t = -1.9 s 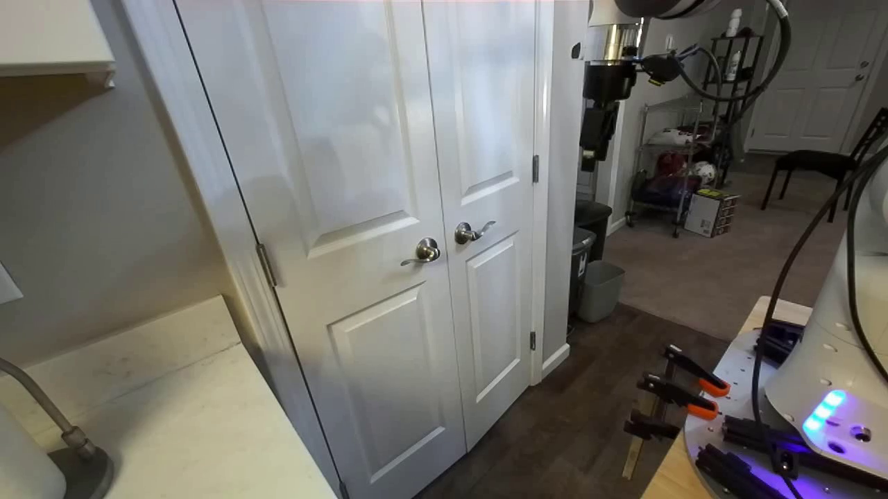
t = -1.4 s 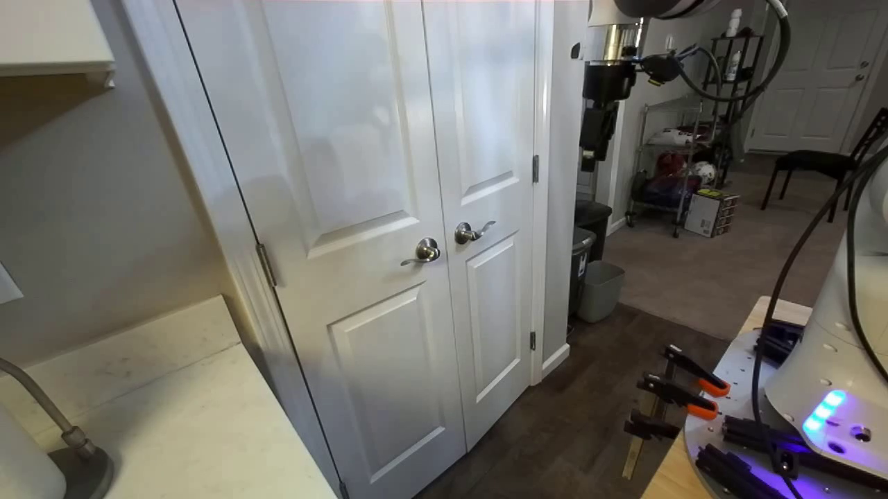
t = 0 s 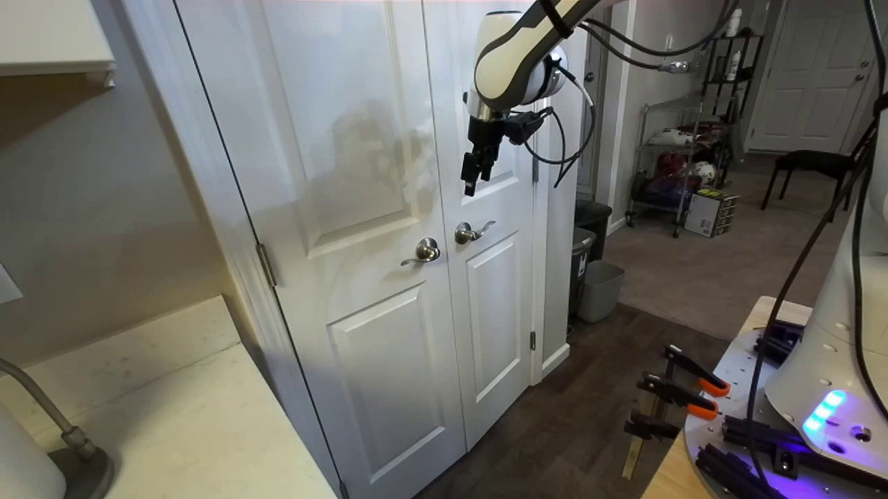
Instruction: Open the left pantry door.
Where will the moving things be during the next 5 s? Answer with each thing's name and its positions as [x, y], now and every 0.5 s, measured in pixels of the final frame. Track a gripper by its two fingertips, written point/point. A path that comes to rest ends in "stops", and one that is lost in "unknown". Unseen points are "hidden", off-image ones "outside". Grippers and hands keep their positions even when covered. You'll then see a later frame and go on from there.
gripper: [485, 181]/[470, 195] [476, 188]/[458, 202] [477, 205]/[457, 218] [475, 207]/[456, 221] [474, 208]/[454, 222] [463, 229]/[439, 239] [455, 241]/[428, 245] [450, 248]/[422, 249] [452, 252]/[424, 249] [446, 258]/[418, 250] [434, 258]/[418, 253]

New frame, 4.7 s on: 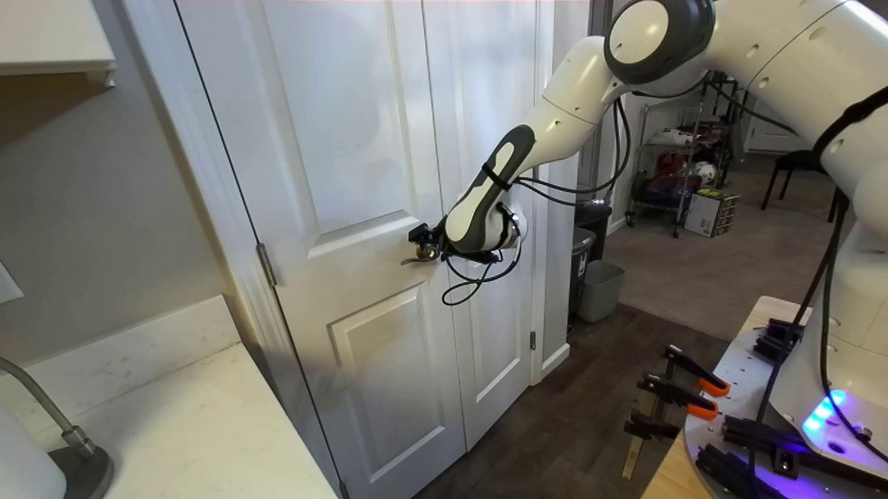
white paneled pantry door: [350, 222] [350, 222] [350, 222] [352, 223] [354, 224] [359, 226] [364, 229] stops
gripper: [441, 258]/[416, 251] [434, 258]/[421, 253] [435, 258]/[424, 254] [439, 261]/[427, 257] [441, 263]/[429, 260] [449, 274]/[437, 273] [461, 288]/[440, 286] [468, 282]/[435, 279] [483, 287]/[450, 285] [536, 259]/[507, 258] [522, 241]/[493, 237]

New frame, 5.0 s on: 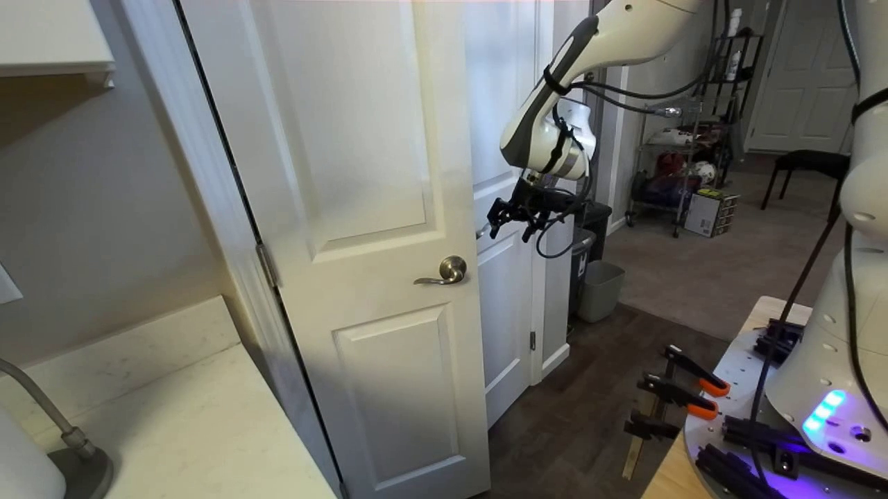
gripper: [522, 241]/[493, 237] [500, 240]/[472, 235] [504, 247]/[475, 239] [498, 253]/[469, 244] [492, 254]/[463, 246] [492, 251]/[463, 246] [478, 239]/[452, 238] [485, 226]/[464, 228] [480, 220]/[464, 224] [469, 218]/[459, 224] [466, 218]/[463, 226]

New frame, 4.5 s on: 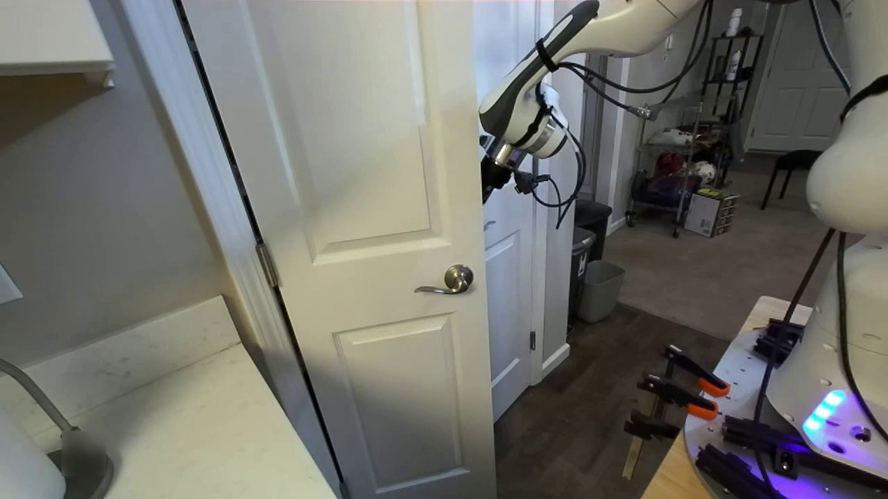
white paneled pantry door: [369, 233] [370, 234] [371, 235] [372, 236] [369, 238] [360, 240] [352, 243] stops
gripper: [469, 218]/[459, 224] [467, 218]/[463, 226] [471, 222]/[466, 232] [481, 230]/[475, 243] [485, 240]/[479, 256] [472, 254]/[468, 273] [457, 264]/[456, 286] [455, 268]/[455, 291] [456, 296]/[461, 317] stops

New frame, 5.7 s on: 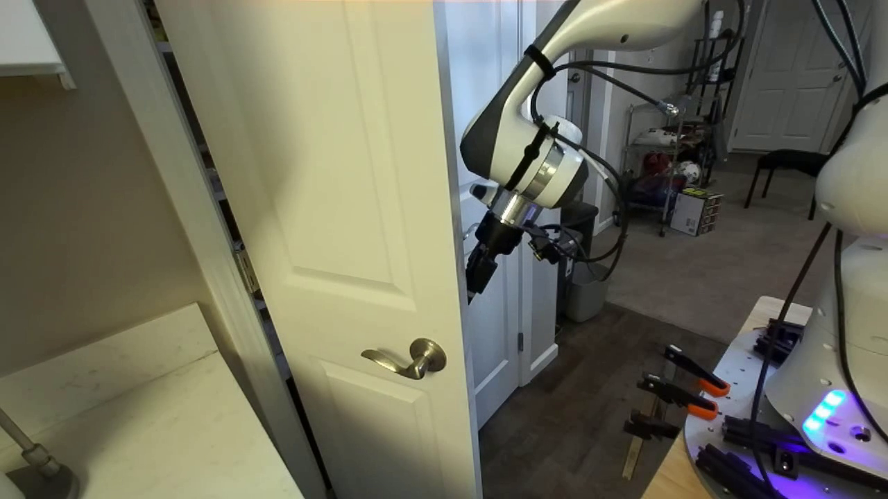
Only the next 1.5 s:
white paneled pantry door: [351, 244] [346, 246] [319, 251] [315, 252]
gripper: [463, 287]/[461, 305] [433, 295]/[429, 311] [408, 341]/[408, 359] [422, 336]/[418, 350]

